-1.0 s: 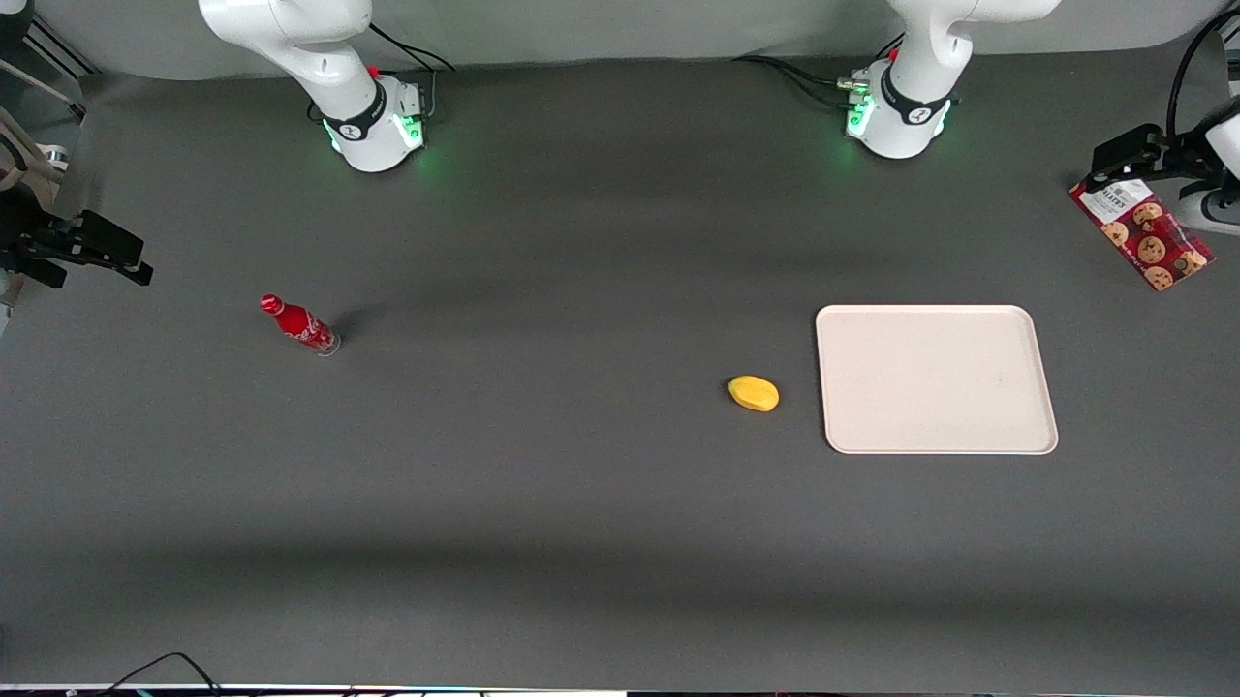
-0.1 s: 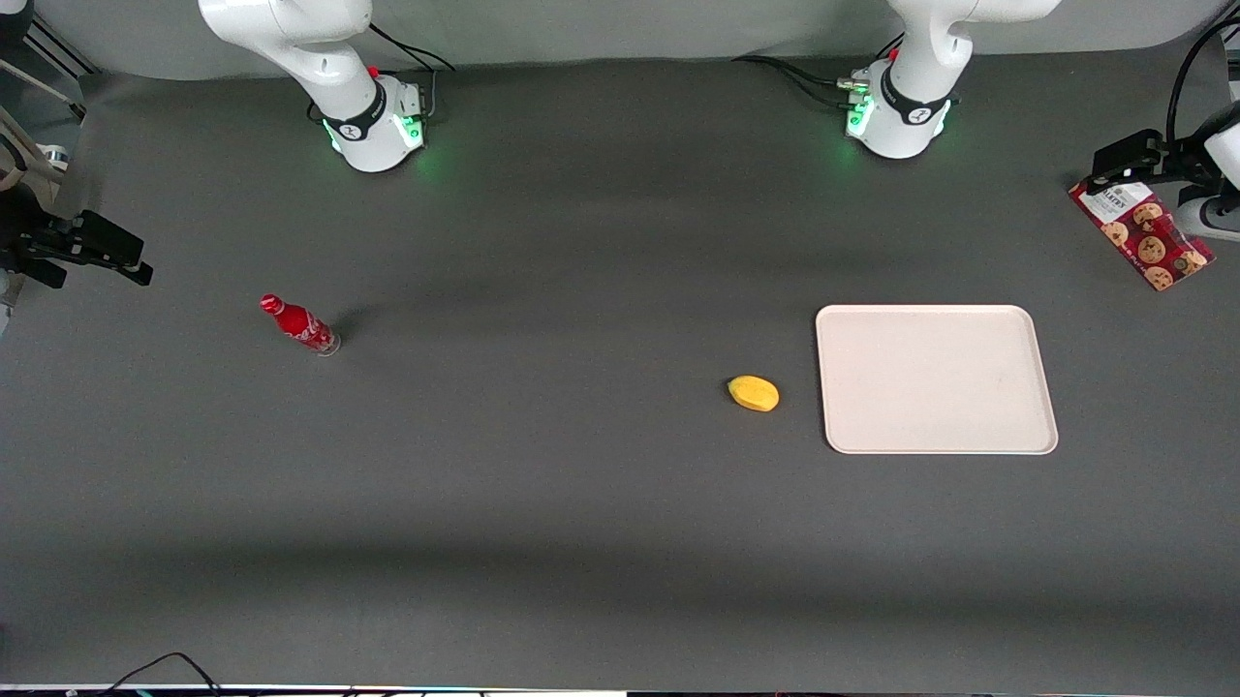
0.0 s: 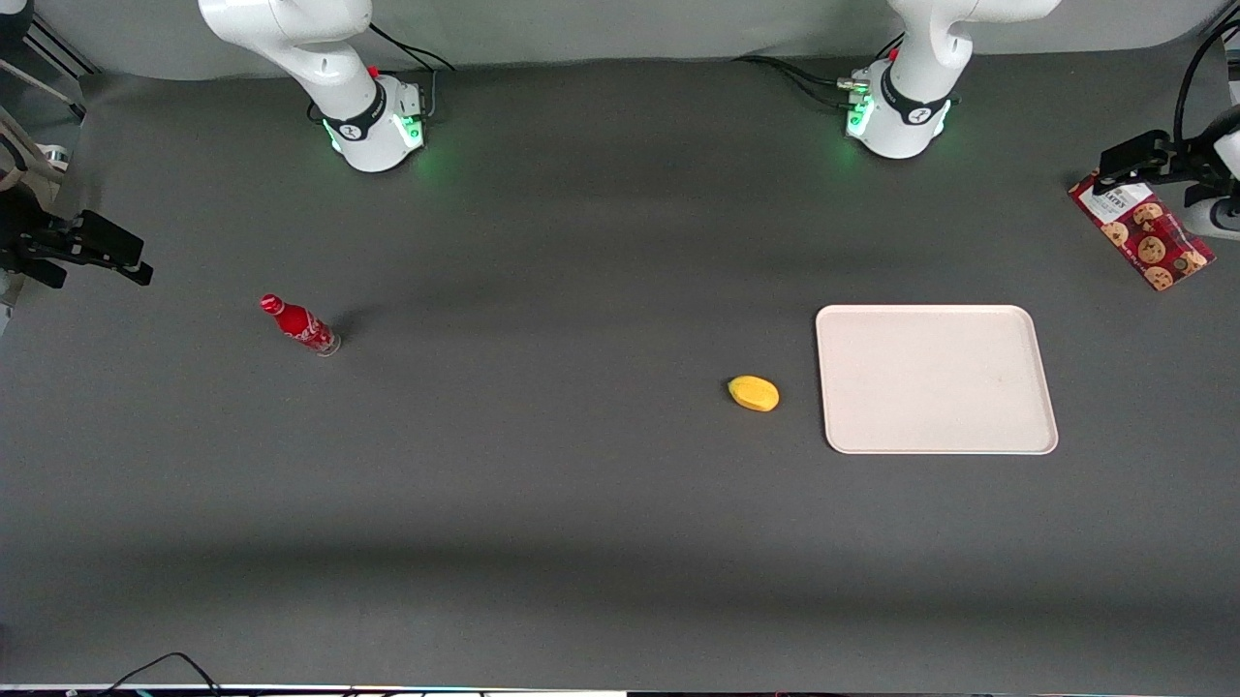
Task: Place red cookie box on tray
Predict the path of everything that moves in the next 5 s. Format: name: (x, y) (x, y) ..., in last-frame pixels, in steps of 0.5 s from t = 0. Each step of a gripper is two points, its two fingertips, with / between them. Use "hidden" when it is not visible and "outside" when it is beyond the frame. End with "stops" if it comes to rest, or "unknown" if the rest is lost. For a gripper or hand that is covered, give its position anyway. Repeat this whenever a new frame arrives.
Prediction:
red cookie box: (1141, 225) (1141, 225) (1141, 225) (1141, 225) (1141, 225) (1142, 225) (1156, 229) hidden hidden (1219, 282) (1130, 347)
gripper: (1098, 187)/(1183, 198) (1176, 180)/outside outside (1222, 194)/outside (1155, 210)/(1207, 195) (1126, 222)/(1166, 212) (1146, 225)/(1151, 224) (1227, 256)/(1230, 255) outside (1238, 280)/outside (1119, 350)/(1123, 350)

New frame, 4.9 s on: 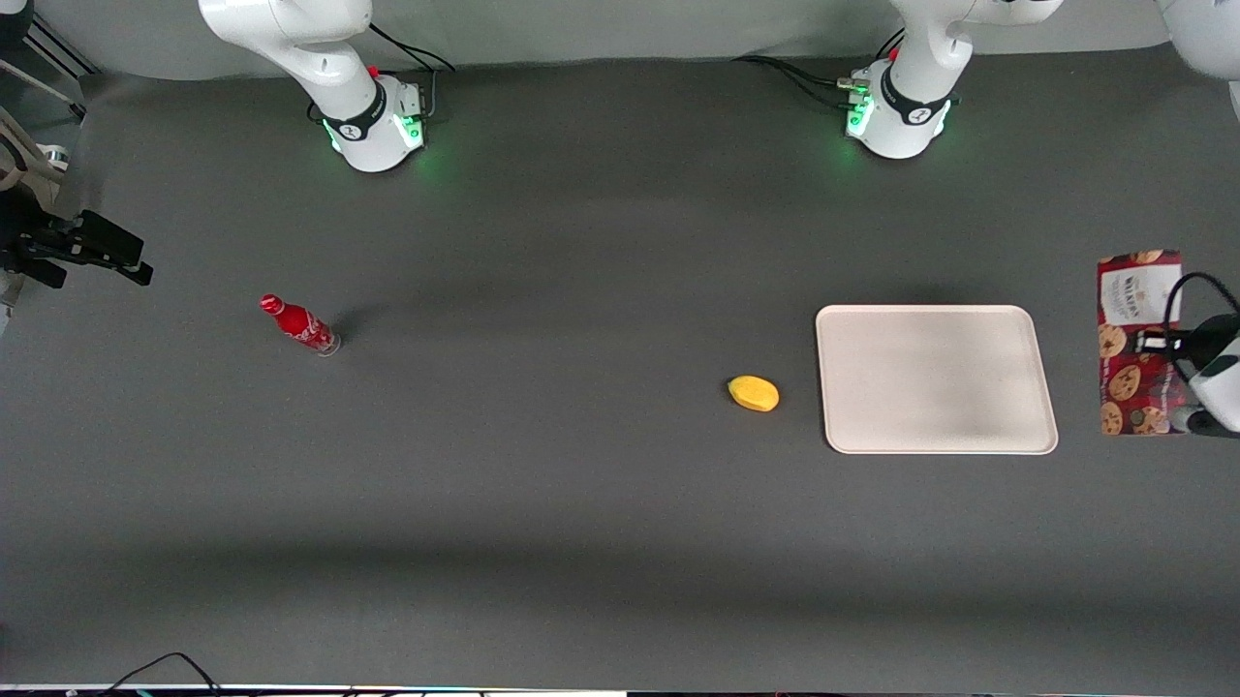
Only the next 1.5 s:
red cookie box: (1141, 343) (1085, 362) (1039, 378) (1032, 382)
gripper: (1134, 340)/(1139, 340) (1061, 358)/(1065, 359) (1030, 375)/(1043, 376) (1037, 359)/(1093, 365)

